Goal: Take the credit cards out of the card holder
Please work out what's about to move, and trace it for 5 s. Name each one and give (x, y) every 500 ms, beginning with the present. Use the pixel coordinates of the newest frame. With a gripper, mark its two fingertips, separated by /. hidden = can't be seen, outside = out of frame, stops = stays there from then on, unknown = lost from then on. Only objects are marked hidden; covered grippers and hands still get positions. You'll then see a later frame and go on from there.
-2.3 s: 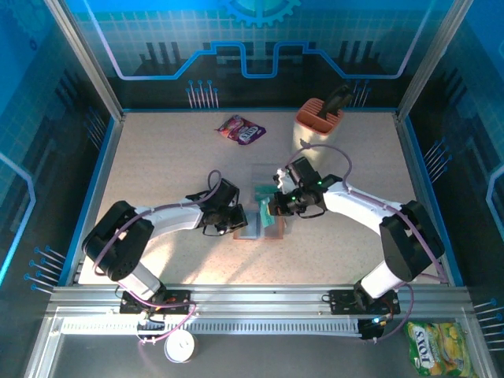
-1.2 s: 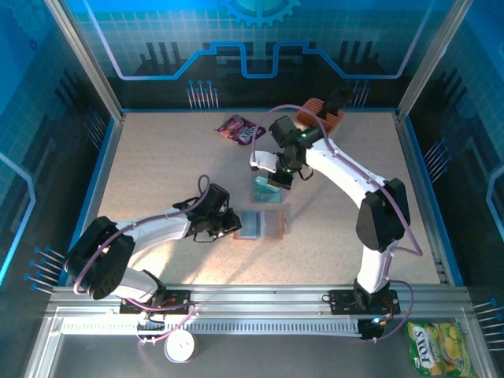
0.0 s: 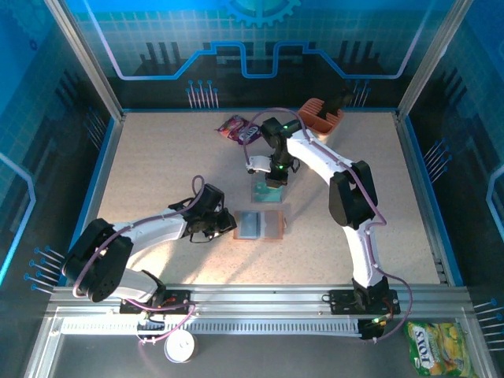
robot's right gripper: (271, 187)/(271, 185) (270, 185)/(270, 182) (264, 193)/(266, 188) (259, 202)/(264, 198) (251, 211)/(258, 209) (249, 212)/(255, 211) (247, 217)/(253, 217) (246, 219)/(253, 220) (245, 221)/(253, 222) (248, 222)/(256, 223) (252, 222)/(261, 223)

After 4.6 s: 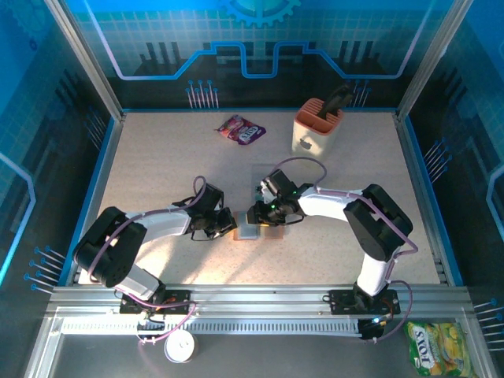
robot's left gripper: (234, 228)/(235, 228) (234, 228)/(235, 228) (236, 225)/(237, 225) (236, 228)/(236, 227) (236, 228)/(237, 227) (236, 228)/(237, 227) (237, 225)/(239, 223) (244, 221)/(248, 217) (247, 223)/(250, 221) (254, 217)/(256, 214) (264, 218)/(266, 216)
robot's right gripper: (249, 222)/(257, 223) (253, 222)/(261, 223) (253, 223)/(261, 224) (247, 219)/(255, 221) (247, 221)/(254, 223) (250, 222)/(258, 224) (253, 223)/(261, 224) (254, 223)/(262, 224) (254, 222)/(262, 224) (259, 216)/(267, 218) (270, 214)/(278, 216)

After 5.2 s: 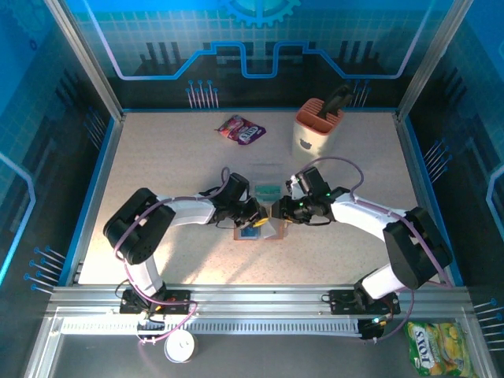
robot's left gripper: (265, 221)/(267, 219) (269, 219)/(272, 216) (274, 212)/(277, 209) (271, 209)/(274, 206) (255, 213)/(258, 209) (246, 215)/(250, 212) (243, 218)/(247, 215) (243, 219)/(245, 217) (240, 224)/(242, 223) stops
robot's right gripper: (272, 215)/(280, 217) (274, 216)/(282, 218) (275, 214)/(283, 216) (272, 211)/(280, 214) (262, 213)/(270, 215) (265, 222)/(274, 223) (266, 222)/(274, 224) (258, 216)/(267, 217) (247, 217)/(255, 218) (247, 220)/(255, 221) (249, 224)/(258, 225)

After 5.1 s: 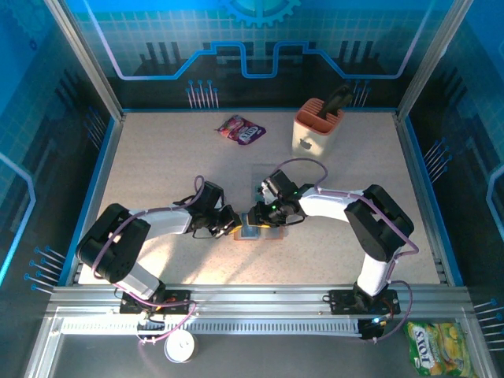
blue credit card: (250, 225) (251, 225) (254, 225) (254, 225) (254, 225) (254, 225) (254, 225) (254, 225) (254, 225) (255, 224) (261, 223)
robot's right gripper: (250, 224)/(258, 225) (253, 224)/(261, 225) (257, 225)/(266, 225) (257, 223)/(266, 223) (257, 223)/(266, 223) (258, 223)/(266, 223) (257, 222)/(266, 223) (257, 224)/(265, 226) (257, 225)/(263, 226) (258, 224)/(260, 225) (264, 223)/(264, 223)

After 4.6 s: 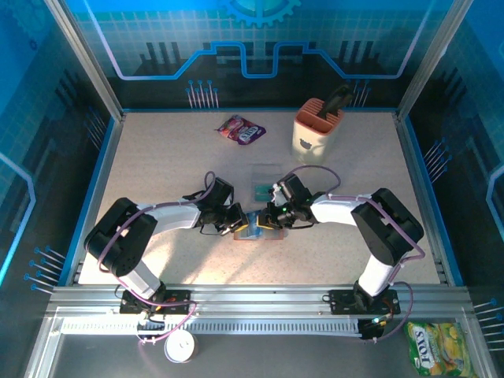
blue credit card: (255, 224) (262, 223) (267, 221) (270, 213) (272, 200) (271, 184) (268, 173) (267, 178) stops
robot's right gripper: (258, 224)/(260, 224) (265, 223)/(266, 223) (268, 223)/(269, 223) (274, 214)/(274, 214) (275, 202)/(276, 202) (274, 181)/(274, 181) (273, 169)/(273, 168) (273, 174)/(274, 172) (272, 172)/(273, 169) (268, 168)/(268, 168) (266, 175)/(267, 174)

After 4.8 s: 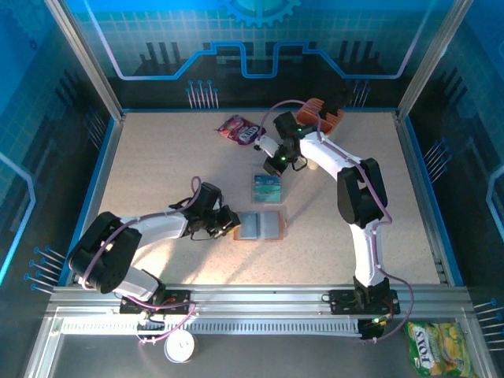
robot's right gripper: (266, 171)/(267, 170) (266, 174)/(266, 174) (264, 178)/(265, 177) (261, 206)/(263, 206) (253, 212)/(255, 212) (250, 220)/(254, 221) (246, 223)/(252, 224) (245, 220)/(251, 222) (245, 223)/(252, 224) (245, 224)/(253, 225) (247, 227)/(255, 228)

